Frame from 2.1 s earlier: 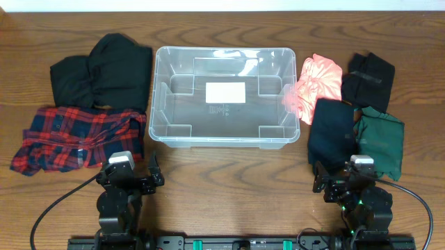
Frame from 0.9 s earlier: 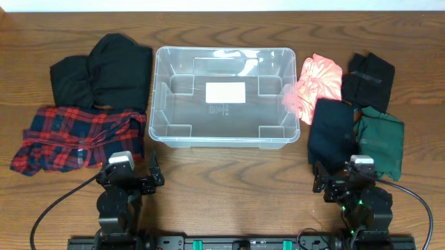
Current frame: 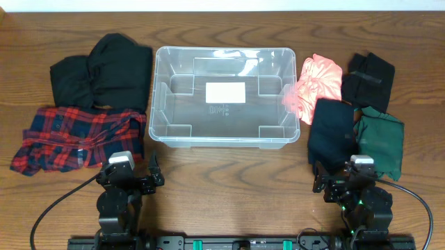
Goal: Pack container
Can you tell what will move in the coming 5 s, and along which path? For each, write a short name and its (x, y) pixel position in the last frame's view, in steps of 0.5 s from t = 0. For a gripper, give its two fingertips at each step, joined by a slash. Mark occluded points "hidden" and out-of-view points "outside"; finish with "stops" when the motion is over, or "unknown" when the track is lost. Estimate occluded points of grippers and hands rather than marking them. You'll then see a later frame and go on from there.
green folded garment: (380, 142) (380, 142) (380, 142) (380, 142) (379, 142) (377, 141) (375, 122) (322, 72) (217, 56) (189, 90) (194, 101)
robot's right gripper: (318, 162)/(352, 163) (323, 155)/(360, 156) (324, 135)/(359, 135) (339, 81)/(374, 90) (405, 120)/(429, 143) (384, 139)/(400, 157) (387, 137)/(388, 138) (337, 57)/(338, 57) (211, 60)/(211, 60) (190, 88)/(190, 88) (193, 97)/(201, 101)

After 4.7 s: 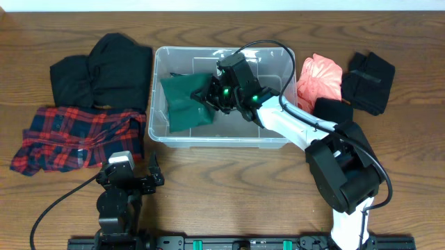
green folded garment: (189, 101) (197, 101) (202, 101) stops
navy folded garment: (330, 138) (330, 138) (330, 138) (330, 138) (328, 138) (327, 114) (297, 86) (241, 90) (238, 102) (256, 105) (259, 104)
robot's right gripper: (193, 95)/(194, 96) (203, 90)/(210, 93) (301, 62)/(314, 69) (363, 102)/(387, 122) (332, 129)/(344, 137) (334, 131)/(336, 132) (299, 70)/(301, 70) (229, 81)/(230, 82) (238, 101)/(239, 102) (251, 93)/(265, 96) (284, 63)/(301, 66)

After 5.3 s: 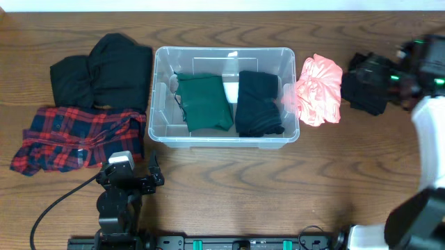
small black taped garment: (368, 83) (368, 83) (364, 83) (341, 76) (288, 64) (233, 85) (229, 99) stops
pink garment: (317, 90) (317, 90) (315, 91) (311, 91) (311, 91) (311, 91) (311, 91) (311, 91) (311, 91) (309, 91) (306, 84)
robot's right gripper: (366, 71)/(385, 87) (384, 91)/(399, 108) (370, 86)/(374, 92) (373, 77)/(375, 78) (284, 72)/(286, 72) (236, 85)/(237, 86) (241, 101)/(249, 102) (275, 65)/(298, 70) (340, 83)/(365, 97) (310, 91)/(326, 100) (309, 100)/(311, 101)

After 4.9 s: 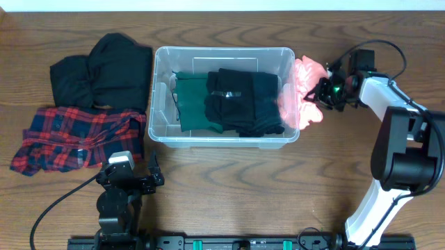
pink garment: (304, 93) (313, 50) (248, 73) (188, 105) stops
robot's left gripper: (118, 155)/(153, 151) (118, 155)/(153, 151) (118, 155)/(153, 151) (118, 155)/(153, 151) (118, 155)/(153, 151) (118, 155)/(153, 151) (96, 158)/(132, 144) (43, 140)/(85, 113) (24, 188)/(40, 148) (39, 184)/(43, 151) (48, 162)/(52, 134)
robot's right gripper: (307, 99)/(309, 100) (312, 57)/(314, 57) (205, 79)/(207, 78) (196, 110)/(198, 110) (213, 86)/(239, 86) (351, 65)/(378, 87) (372, 71)/(397, 97) stops

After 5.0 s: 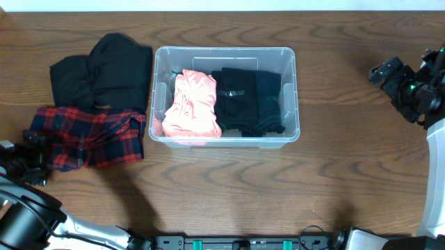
red plaid shirt: (86, 138) (92, 132) (102, 94) (121, 58) (202, 61) (238, 79) (237, 92) (231, 94) (225, 97) stops
robot's left gripper: (48, 162)/(52, 134) (62, 146)/(63, 141) (29, 108)/(29, 104) (101, 57)/(102, 55) (202, 48)/(204, 46) (233, 69)/(236, 66) (181, 113)/(205, 96) (73, 117)/(100, 88) (66, 122)/(77, 95) (57, 122)/(68, 97) (61, 109)/(70, 89)

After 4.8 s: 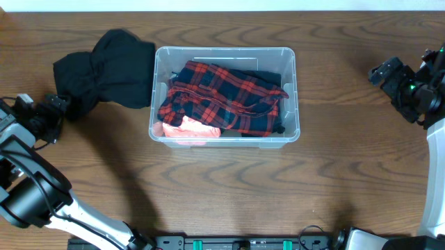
large black garment: (106, 73) (106, 73) (109, 70) (103, 70) (99, 80) (203, 90) (243, 78) (265, 71) (267, 63) (258, 74) (247, 88)
robot's left gripper: (58, 120)/(69, 96) (67, 105)/(72, 90) (79, 106)/(80, 100) (77, 86)/(76, 86) (81, 41)/(81, 42) (193, 60)/(193, 61) (241, 33)/(241, 33) (260, 33)/(260, 33) (266, 20)/(267, 20) (259, 45)/(260, 46) (226, 88)/(228, 88)

